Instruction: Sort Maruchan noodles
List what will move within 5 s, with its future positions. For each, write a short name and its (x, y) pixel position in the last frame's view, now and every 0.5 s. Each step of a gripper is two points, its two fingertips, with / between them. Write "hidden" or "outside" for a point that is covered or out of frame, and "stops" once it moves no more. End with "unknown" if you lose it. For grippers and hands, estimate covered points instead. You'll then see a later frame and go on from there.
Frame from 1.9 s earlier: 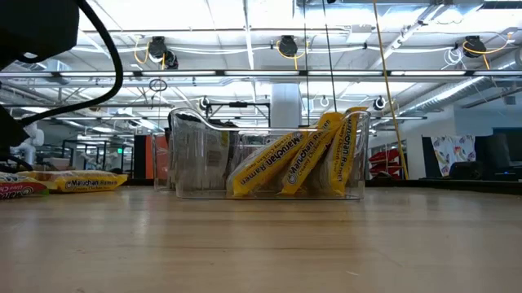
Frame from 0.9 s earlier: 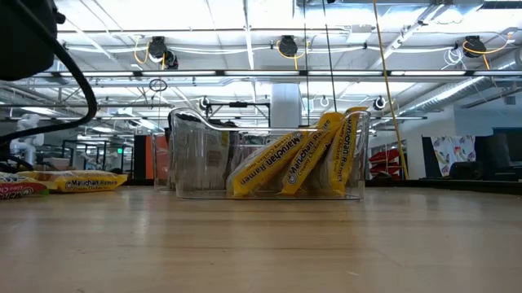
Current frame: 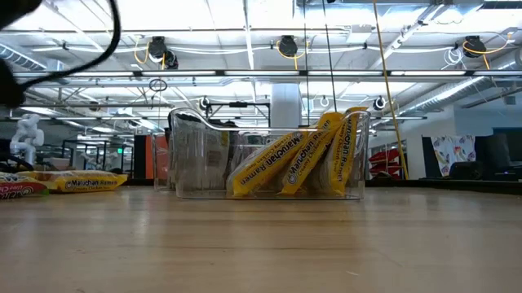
black Maruchan Fire Noodle packet: hidden hidden hidden hidden (0, 81) (0, 87) (3, 115) (20, 118) (12, 118) (0, 102) (0, 94)
robot's left gripper: outside outside outside outside outside outside (5, 17)/(5, 17) (30, 16)/(30, 16) (29, 12)/(29, 12) (28, 3)/(28, 3) outside
robot's right gripper: outside outside outside outside outside outside (90, 22)/(100, 43) (75, 7)/(86, 27) (43, 33)/(58, 54) (10, 7)/(22, 22) outside

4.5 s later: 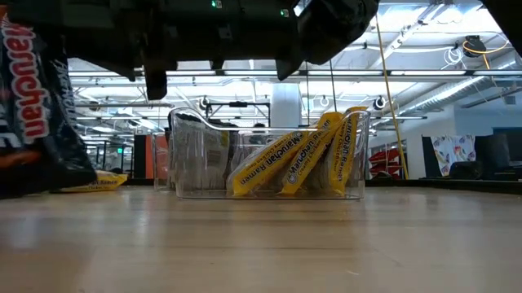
black Maruchan Fire Noodle packet: (0, 102) (0, 94) (0, 109) (65, 39) (132, 31) (173, 52) (192, 60) (207, 60) (207, 65) (205, 87) (195, 113)
robot's left gripper: (28, 3)/(28, 3) outside outside outside outside outside outside outside outside outside outside
robot's right gripper: (10, 7)/(22, 22) outside outside outside outside outside (189, 23)/(189, 23) (205, 26)/(205, 26) (212, 27)/(212, 27) (209, 57)/(209, 57) (187, 76)/(187, 76)

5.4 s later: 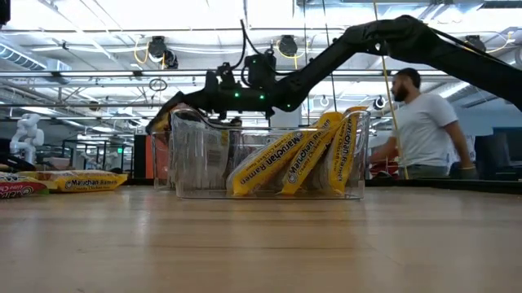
black Maruchan Fire Noodle packet: (186, 133) (184, 137) (186, 142) (189, 145) (194, 149) stops
robot's right gripper: (184, 97)/(184, 97) (179, 102)/(179, 102) (183, 110)/(183, 110) (194, 120)/(194, 120) (204, 123)/(204, 123) (219, 141)/(219, 141) (218, 141)/(218, 141) (218, 116)/(220, 121) (244, 30)/(243, 37) outside outside

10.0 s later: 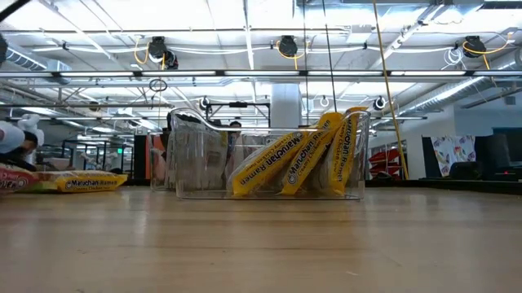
red and green Maruchan ramen packet: (0, 177) (2, 135) (11, 100) (43, 96) (66, 88) (92, 72) (138, 56) (183, 41) (211, 36) (235, 50) (262, 77)
robot's left gripper: outside outside outside (39, 39)/(39, 39) (63, 41)/(63, 41) (88, 16)/(88, 16) (127, 3)/(127, 3) (178, 1)/(178, 1) (211, 0)/(211, 0) (223, 18)/(223, 18) (255, 46)/(255, 46)

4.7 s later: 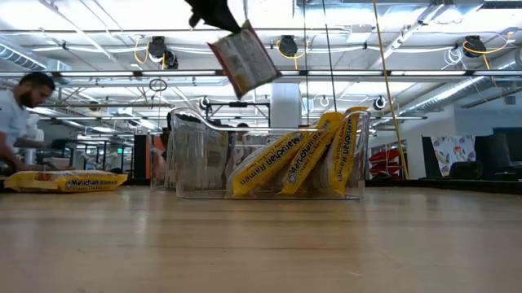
red and green Maruchan ramen packet: (245, 60) (274, 89) (271, 108) (267, 127) (263, 142) (262, 147) (263, 145) (263, 146) (262, 148) stops
robot's left gripper: (238, 30)/(238, 30) (267, 59)/(267, 59) (270, 82)/(270, 82) (260, 96)/(260, 96) (263, 117)/(263, 117) (260, 118)/(260, 118) (265, 115)/(265, 115) (262, 115)/(262, 115) (261, 116)/(262, 115) (255, 117)/(256, 117) (259, 106)/(260, 106)

